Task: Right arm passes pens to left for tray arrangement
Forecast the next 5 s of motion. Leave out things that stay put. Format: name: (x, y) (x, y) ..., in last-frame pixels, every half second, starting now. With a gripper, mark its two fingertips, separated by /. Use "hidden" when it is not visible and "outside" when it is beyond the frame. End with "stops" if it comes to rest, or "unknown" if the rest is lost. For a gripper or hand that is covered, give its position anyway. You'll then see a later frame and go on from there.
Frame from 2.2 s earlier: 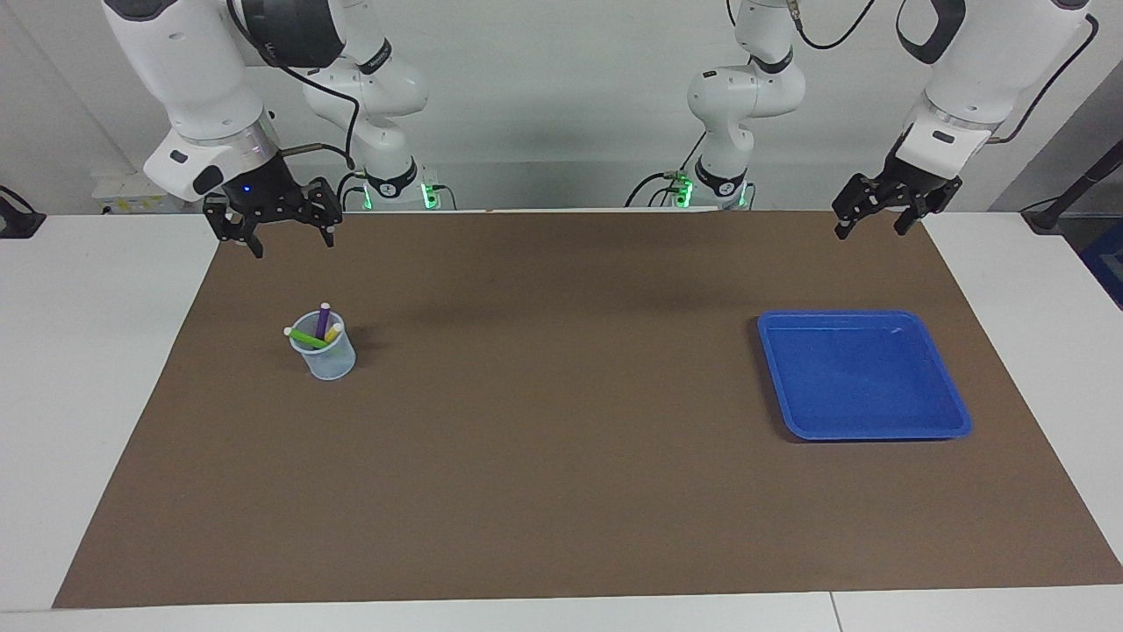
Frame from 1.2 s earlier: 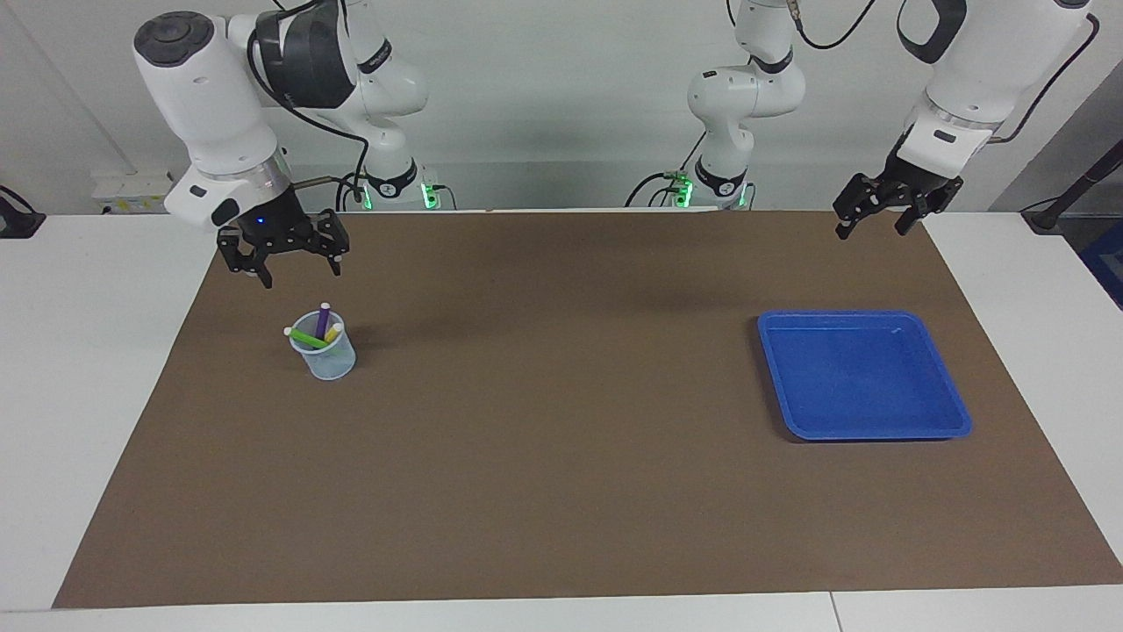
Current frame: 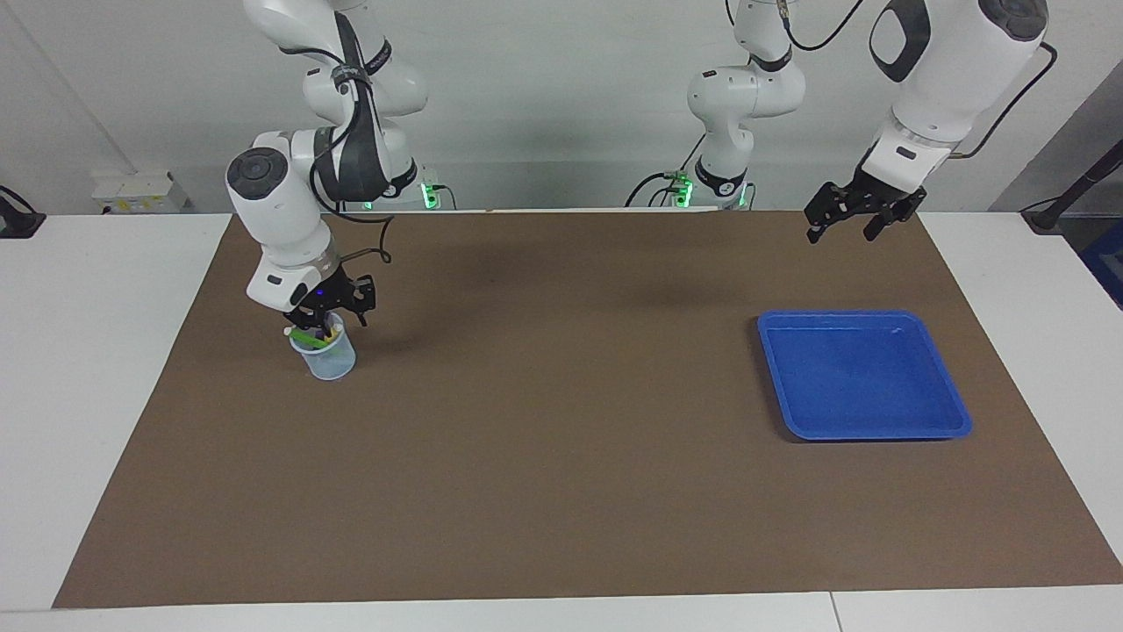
yellow pen: (326, 344) (326, 344) (326, 344) (326, 344) (323, 338) (315, 329) (308, 315) (349, 299) (455, 290) (548, 281) (577, 272)
robot's left gripper: (814, 239)/(866, 236) (758, 240)/(807, 235) (739, 246)/(781, 236) (740, 247)/(781, 236) (740, 248)/(779, 236) (734, 247)/(773, 235) (734, 248)/(772, 235) (723, 247)/(755, 234) (690, 264)/(701, 246) (664, 276)/(648, 254) (630, 300)/(602, 276)
robot's right gripper: (331, 334)/(363, 324) (332, 335)/(358, 326) (331, 337)/(353, 329) (331, 336)/(347, 330) (316, 333)/(326, 329) (307, 325)/(317, 321) (282, 308)/(294, 304) (334, 299)/(345, 295) (438, 288)/(447, 287) (539, 272)/(546, 273) (560, 267)/(566, 268)

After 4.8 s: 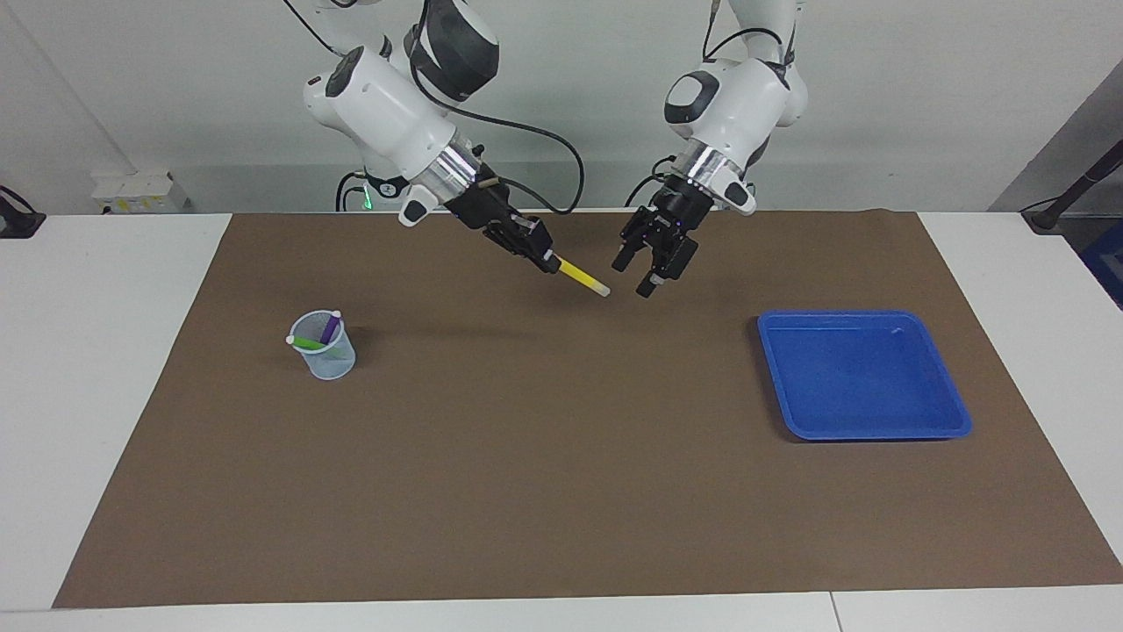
yellow pen: (574, 272) (582, 271) (584, 272) (584, 272) (584, 272) (585, 272) (597, 273) (655, 270) (727, 277) (784, 301) (812, 329)
robot's left gripper: (644, 294)/(619, 270) (615, 300)/(588, 278) (597, 292)/(575, 272) (593, 288)/(575, 272) (587, 286)/(582, 281) (586, 286)/(581, 281) (589, 286)/(588, 282) (648, 281)/(652, 279) (739, 280)/(747, 279) (796, 298)/(805, 298) (805, 333)/(814, 333)
robot's right gripper: (550, 268)/(557, 269) (564, 266)/(571, 267) (563, 267)/(569, 268) (562, 267)/(569, 268) (562, 268)/(568, 269) (558, 268)/(569, 269) (501, 270)/(542, 271) (386, 279)/(440, 274) (291, 302)/(342, 286) (277, 329)/(321, 313) (275, 345)/(313, 332)

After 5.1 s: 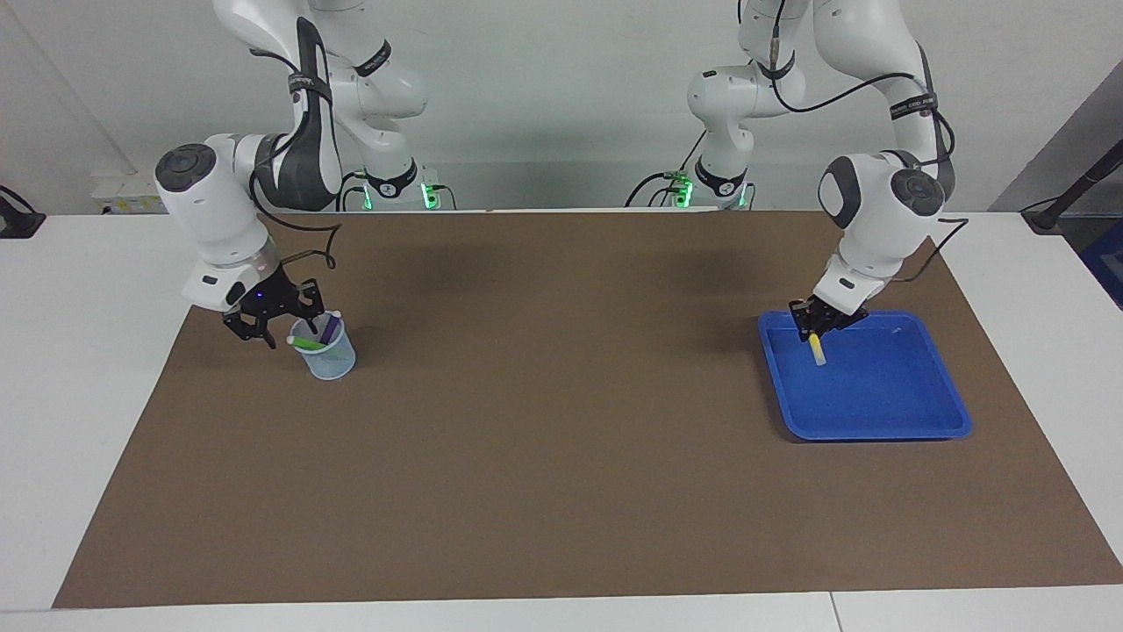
yellow pen: (812, 335) (811, 355) (807, 360) stops
green pen: (316, 348) (316, 348) (316, 348) (316, 348) (316, 347) (318, 343) (321, 326) (321, 310) (383, 299) (482, 300) (551, 311)
robot's left gripper: (804, 339)/(812, 339) (801, 359)/(809, 359) (799, 366)/(808, 366) (789, 366)/(819, 365) (793, 361)/(826, 360) (796, 349)/(833, 345) (784, 337)/(819, 325) (759, 327)/(777, 304) (738, 316)/(736, 285) (687, 318)/(670, 282) (631, 313)/(610, 281)
robot's right gripper: (275, 345)/(313, 332) (277, 346)/(315, 334) (282, 346)/(313, 336) (290, 345)/(307, 339) (290, 344)/(303, 340) (304, 337)/(315, 333) (309, 322)/(319, 319) (310, 307)/(321, 303) (364, 293)/(373, 292) (470, 292)/(478, 293) (531, 296)/(535, 299)

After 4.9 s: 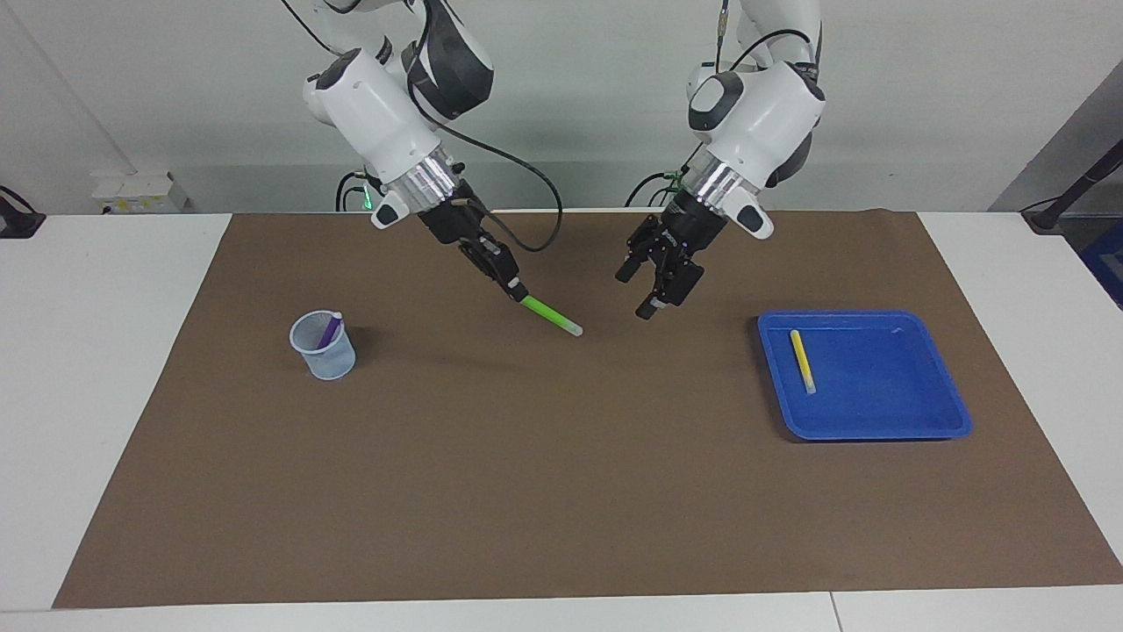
green pen: (546, 311) (568, 312) (568, 312) (568, 312) (568, 312) (565, 311) (573, 314) (623, 315) (716, 301) (820, 298) (863, 314)
robot's left gripper: (642, 315)/(621, 282) (606, 305)/(583, 276) (588, 320)/(566, 293) (576, 328)/(556, 305) (567, 325)/(562, 320) (565, 325)/(560, 319) (566, 326)/(563, 321) (615, 327)/(617, 322) (705, 308)/(712, 304) (812, 304)/(821, 304) (861, 314)/(870, 314)
robot's right gripper: (519, 296)/(524, 298) (542, 295)/(545, 298) (541, 296)/(545, 298) (541, 296)/(544, 298) (539, 297)/(543, 300) (537, 297)/(542, 300) (501, 287)/(530, 296) (394, 295)/(442, 293) (339, 310)/(383, 300) (308, 317)/(341, 312) (323, 314)/(352, 318)

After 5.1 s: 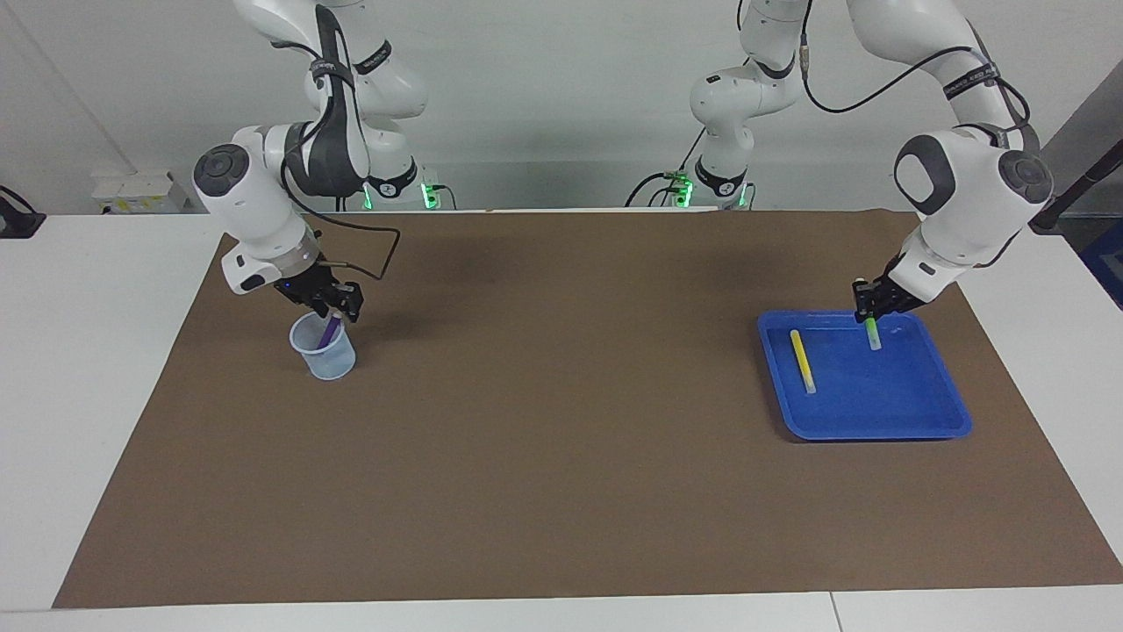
green pen: (869, 318) (861, 349) (856, 360) stops
purple pen: (325, 339) (325, 339) (331, 337) (327, 325) (323, 302) (371, 284) (460, 279) (516, 287) (543, 293) stops
robot's left gripper: (860, 320)/(869, 321) (853, 352)/(862, 353) (852, 362)/(861, 362) (843, 364)/(867, 365) (844, 362)/(872, 363) (840, 351)/(866, 346) (792, 346)/(802, 330) (721, 333)/(717, 311) (641, 335)/(631, 312) (585, 315)/(570, 287) (568, 308)/(561, 284)
robot's right gripper: (327, 315)/(355, 319) (325, 318)/(346, 323) (331, 317)/(340, 319) (317, 309)/(327, 309) (304, 278)/(314, 278) (359, 258)/(370, 256) (442, 256)/(452, 252) (508, 263)/(518, 257) (529, 266)/(539, 262) stops

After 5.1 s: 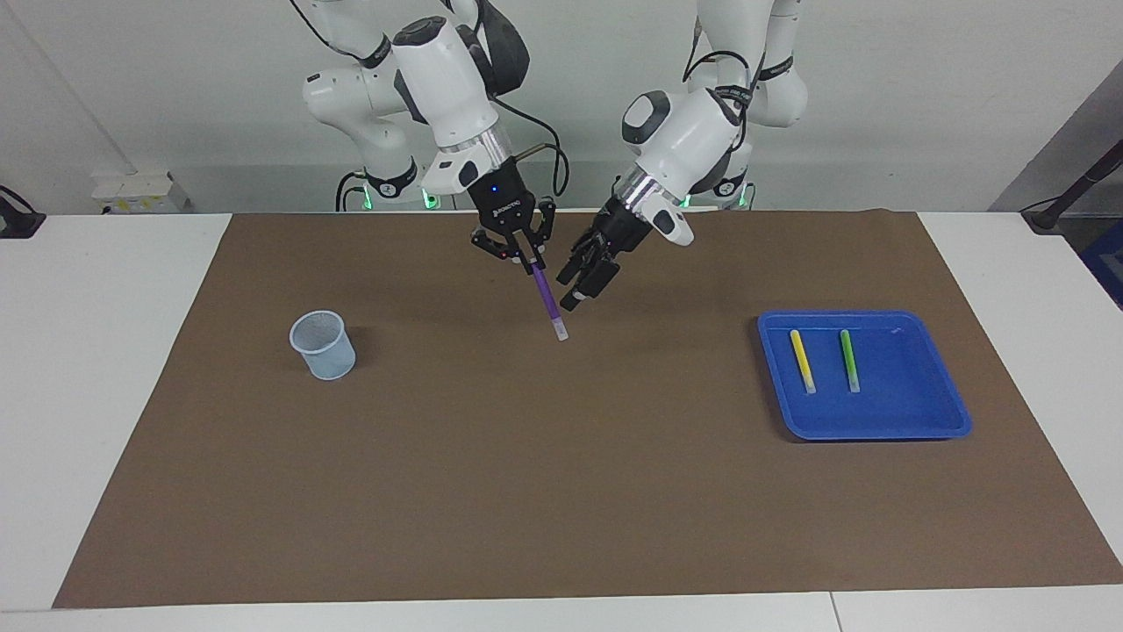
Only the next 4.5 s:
purple pen: (547, 300) (547, 300) (547, 299) (546, 297) (546, 297) (559, 297) (605, 297) (678, 301) (787, 310) (880, 312)
robot's left gripper: (565, 307)/(560, 284) (546, 301)/(540, 278) (542, 307)/(539, 293) (537, 303)/(536, 298) (533, 300)/(533, 295) (544, 303)/(545, 299) (599, 297)/(604, 295) (667, 301)/(675, 299) (772, 311)/(782, 310) (884, 305)/(895, 305)
robot's right gripper: (532, 272)/(542, 267) (532, 272)/(542, 267) (532, 272)/(542, 268) (530, 274)/(540, 269) (519, 276)/(548, 263) (451, 284)/(503, 265) (369, 297)/(423, 282) (312, 273)/(369, 264) (280, 272)/(342, 264) (286, 276)/(347, 267)

